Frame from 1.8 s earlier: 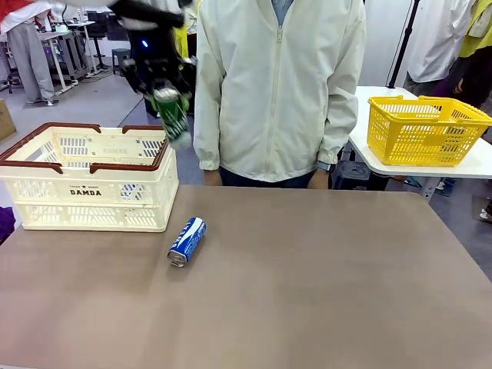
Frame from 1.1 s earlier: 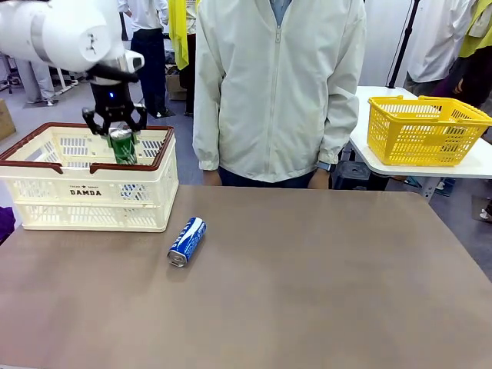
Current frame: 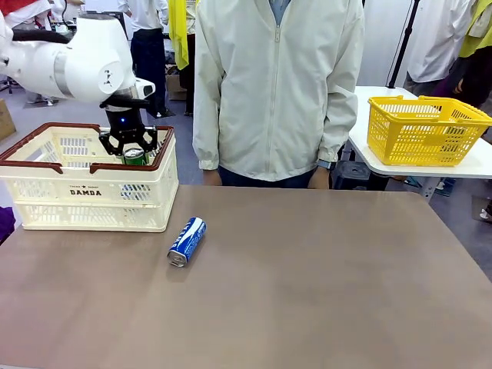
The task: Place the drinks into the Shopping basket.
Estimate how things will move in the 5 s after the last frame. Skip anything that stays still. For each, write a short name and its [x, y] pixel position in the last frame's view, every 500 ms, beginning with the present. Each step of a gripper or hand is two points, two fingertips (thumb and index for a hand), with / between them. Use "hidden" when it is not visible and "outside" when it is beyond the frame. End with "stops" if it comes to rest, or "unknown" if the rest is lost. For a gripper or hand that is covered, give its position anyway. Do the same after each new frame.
green soda can: [136, 169] [136, 180] stops
green soda can: hidden hidden hidden hidden hidden [460, 78] [392, 111] [301, 144] [262, 155] [296, 217] [331, 280]
hand on the left: [221, 190]/[214, 200] [222, 190]/[216, 200] [226, 193]/[219, 203] [228, 196]/[222, 206] [228, 197]/[222, 207] [227, 195]/[221, 205] [236, 189]/[229, 200] [248, 168]/[244, 182] [260, 148]/[263, 168] [296, 207]/[300, 234] [332, 267]/[337, 299]
hand on the right: [309, 188]/[314, 198] [307, 187]/[313, 197] [324, 150]/[324, 164] [388, 118]/[396, 124] [448, 98]/[462, 90] [456, 83]/[465, 66] [389, 100]/[399, 98] [298, 126]/[308, 143] [263, 135]/[267, 153] [289, 159]/[294, 171] [314, 183]/[320, 188]
robot's left gripper: [147, 163]/[127, 165] [148, 174]/[128, 176] [153, 176]/[127, 178] [150, 150]/[117, 154] [142, 108]/[113, 122] [23, 116]/[25, 150] outside outside outside [111, 154]/[86, 180] [99, 161]/[79, 187]

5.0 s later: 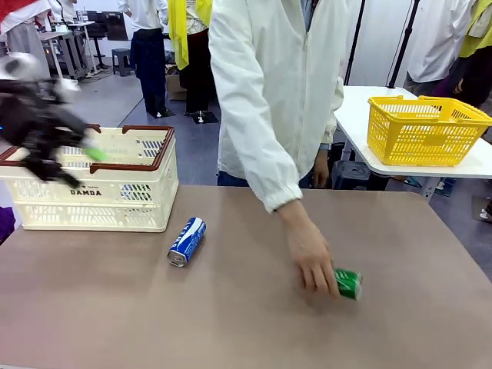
green soda can: [331, 280] [333, 290] [335, 297] stops
hand on the left: [332, 267]/[337, 299] [334, 272]/[335, 307] [331, 264]/[330, 297] [320, 235]/[319, 260] [310, 206]/[309, 223] [253, 191]/[250, 202] [196, 193]/[191, 203] [189, 192]/[184, 202] [188, 191]/[182, 201] [196, 191]/[191, 201] [214, 192]/[209, 202]
hand on the right: [314, 183]/[320, 188] [312, 182]/[317, 187] [310, 182]/[316, 187] [310, 183]/[316, 189] [310, 184]/[317, 190] [303, 186]/[309, 194] [288, 187]/[294, 197] [282, 187]/[288, 197] [286, 186]/[292, 196] [295, 186]/[301, 196] [308, 187]/[314, 197]
robot's left gripper: [99, 161]/[79, 187] outside outside [113, 163]/[94, 195] [82, 146]/[70, 183] outside [26, 140]/[25, 182] [195, 204]/[157, 213] [203, 212]/[164, 211] [201, 207]/[162, 208] [200, 231]/[163, 231]

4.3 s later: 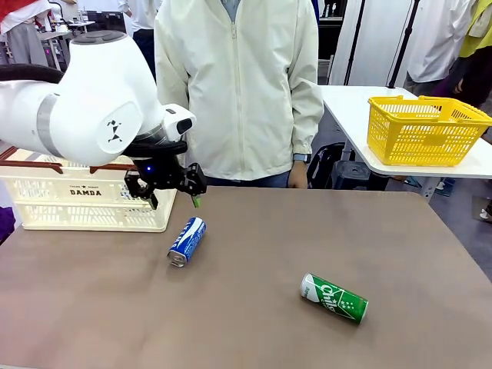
blue and white drink can: [187, 241] [187, 241] [187, 241] [187, 241] [187, 241] [188, 242] [191, 242] [194, 242] [169, 152] [124, 99] [93, 120]
hand on the left: [189, 191]/[184, 201] [207, 192]/[201, 202] [225, 193]/[219, 203] [239, 191]/[233, 201] [239, 186]/[233, 196] [225, 184]/[219, 195] [210, 186]/[204, 197] [208, 189]/[201, 199] [216, 190]/[210, 200] stops
hand on the right: [289, 185]/[295, 195] [303, 187]/[309, 197] [317, 188]/[322, 198] [329, 190]/[334, 200] [332, 192]/[335, 203] [321, 193]/[324, 204] [307, 194]/[311, 205] [305, 193]/[309, 204] [313, 194]/[317, 204] [317, 194]/[321, 204] [317, 194]/[322, 204]
robot's left gripper: [197, 203]/[158, 205] [198, 218]/[160, 218] [204, 234]/[168, 234] [213, 240]/[183, 231] [206, 239]/[176, 231] [205, 253]/[175, 243] [200, 255]/[182, 248] [201, 255]/[184, 248] [208, 189]/[191, 187] [117, 82]/[100, 90] [109, 135]/[91, 138]

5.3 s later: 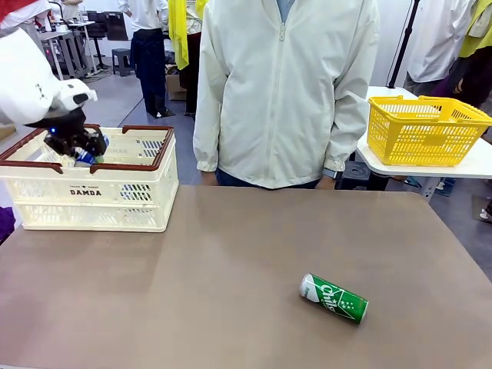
blue and white drink can: [91, 154] [97, 178] [103, 202] [105, 211] stops
robot's left gripper: [101, 163]/[83, 163] [97, 178]/[79, 177] [102, 175]/[73, 174] [100, 146]/[68, 148] [72, 91]/[58, 122] outside outside stops
robot's right gripper: outside outside outside outside outside outside outside outside outside [406, 255]/[385, 227] [398, 239]/[365, 239]

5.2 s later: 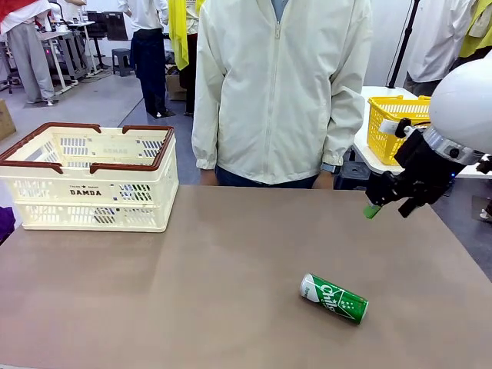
green soda can: [334, 298] [334, 298] [334, 298] [334, 298] [334, 298] [334, 298] [336, 295] [343, 282] [332, 258] [269, 256] [260, 258]
hand on the left: [217, 188]/[211, 198] [216, 189]/[210, 199] [216, 189]/[210, 199] [217, 189]/[211, 199] [218, 189]/[211, 199] [217, 189]/[211, 199] [216, 189]/[210, 199] [216, 190]/[210, 200] [213, 190]/[207, 200] [207, 189]/[200, 199] [200, 189]/[194, 199]
robot's right gripper: [400, 215]/[367, 214] [396, 229]/[364, 229] [355, 236]/[344, 256] [347, 239]/[342, 265] [336, 262]/[330, 288] [330, 284]/[321, 310] [330, 292]/[324, 311] [336, 291]/[330, 309] [330, 259]/[314, 269] [270, 264]/[251, 277] [254, 265]/[235, 279]

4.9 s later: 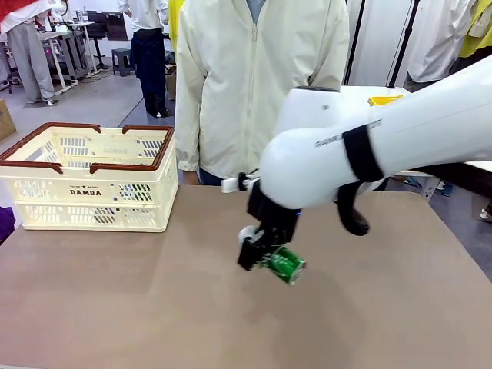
green soda can: [272, 255] [210, 269] [197, 277] [196, 284] stops
hand on the left: [200, 189]/[194, 199] outside outside outside outside outside [215, 191]/[209, 201] [215, 191]/[209, 201] [216, 191]/[210, 201] [218, 191]/[212, 201] [221, 192]/[215, 202]
hand on the right: outside outside outside outside [308, 190]/[314, 200] [309, 190]/[314, 200] [310, 190]/[315, 201] [312, 190]/[317, 201] [314, 191]/[319, 201] [315, 191]/[321, 202] [318, 192]/[323, 203]
robot's right gripper: [270, 263]/[251, 276] [202, 277]/[183, 292] [198, 286]/[183, 304] [198, 283]/[183, 302] [202, 275]/[180, 300] [216, 253]/[193, 275] [300, 236]/[277, 230] [314, 239]/[295, 229] [314, 239]/[295, 229] [331, 246]/[318, 230] [406, 220]/[402, 194]

